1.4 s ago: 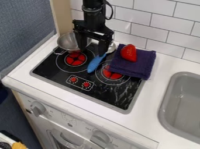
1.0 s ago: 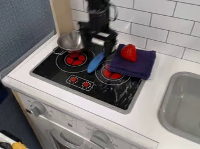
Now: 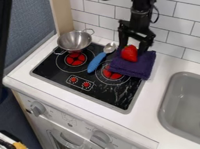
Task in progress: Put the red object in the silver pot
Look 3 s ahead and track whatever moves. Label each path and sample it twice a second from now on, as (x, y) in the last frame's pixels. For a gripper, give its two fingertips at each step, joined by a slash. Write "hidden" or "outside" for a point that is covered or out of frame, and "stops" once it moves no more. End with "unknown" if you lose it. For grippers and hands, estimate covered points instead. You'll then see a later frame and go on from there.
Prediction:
red toy strawberry: (129, 53) (128, 53) (120, 51) (100, 45) (80, 40) (72, 41) (73, 44)
black robot gripper: (122, 49)/(140, 55) (120, 53)/(136, 59) (110, 53)/(126, 59) (90, 48)/(106, 53) (70, 43)/(87, 47) (63, 44)/(79, 47) (63, 47)/(82, 49)

